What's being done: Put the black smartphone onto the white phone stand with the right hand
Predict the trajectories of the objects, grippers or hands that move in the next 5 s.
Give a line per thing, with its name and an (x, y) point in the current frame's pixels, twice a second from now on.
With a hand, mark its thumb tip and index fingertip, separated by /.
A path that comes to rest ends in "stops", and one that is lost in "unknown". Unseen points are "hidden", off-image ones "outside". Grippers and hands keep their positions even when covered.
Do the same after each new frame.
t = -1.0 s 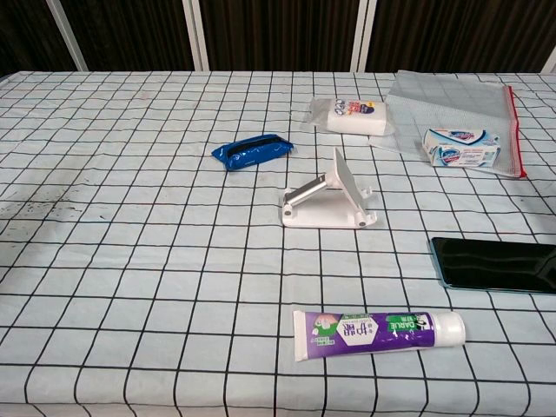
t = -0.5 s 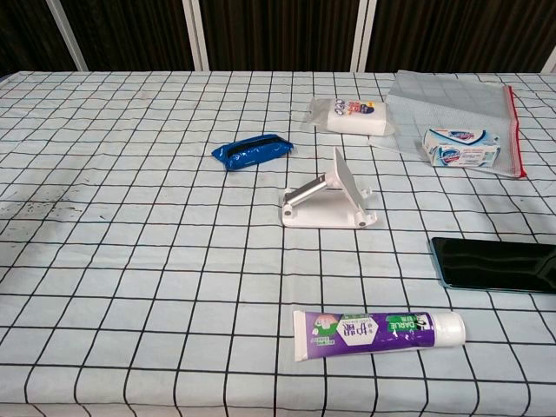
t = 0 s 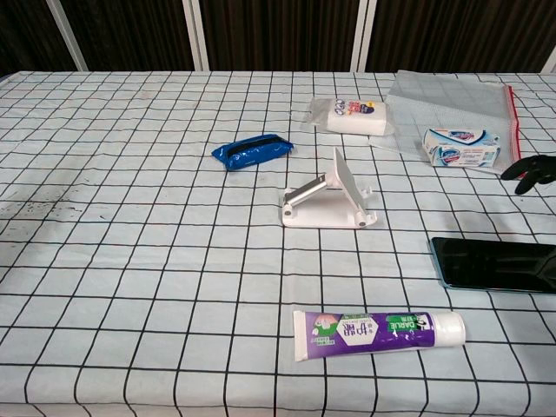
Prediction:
black smartphone: (509, 266) (509, 266) (509, 266) (509, 265) (508, 263) (507, 262) (510, 262) (513, 262) (497, 217) (473, 152) (440, 120)
right robot hand: (554, 282)/(501, 177) (549, 292)/(486, 198) (516, 298)/(481, 222) (506, 298)/(478, 233) (502, 291)/(479, 236) (501, 290)/(479, 236) (504, 290)/(481, 236) (507, 288)/(485, 234) (493, 244)/(476, 189) (470, 170)/(459, 129) (441, 133)/(435, 95)

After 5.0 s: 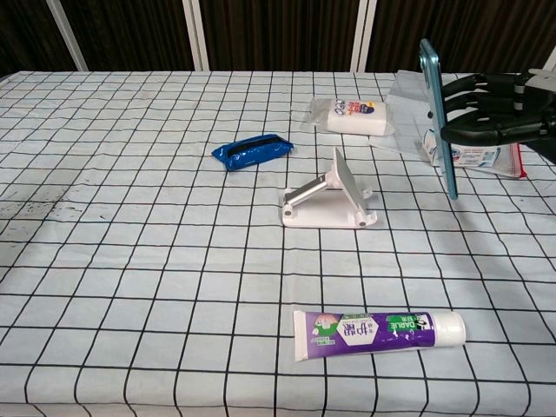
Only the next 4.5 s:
black smartphone: (440, 120) (389, 120) (371, 126) (363, 136) (362, 144) (358, 147) (339, 156) stops
right robot hand: (441, 133)/(435, 95) (391, 136)/(387, 96) (372, 141)/(368, 102) (364, 149)/(361, 112) (362, 156)/(359, 120) (358, 163)/(356, 123) (364, 170)/(364, 130) (389, 172)/(386, 116) (533, 177)/(516, 73) outside

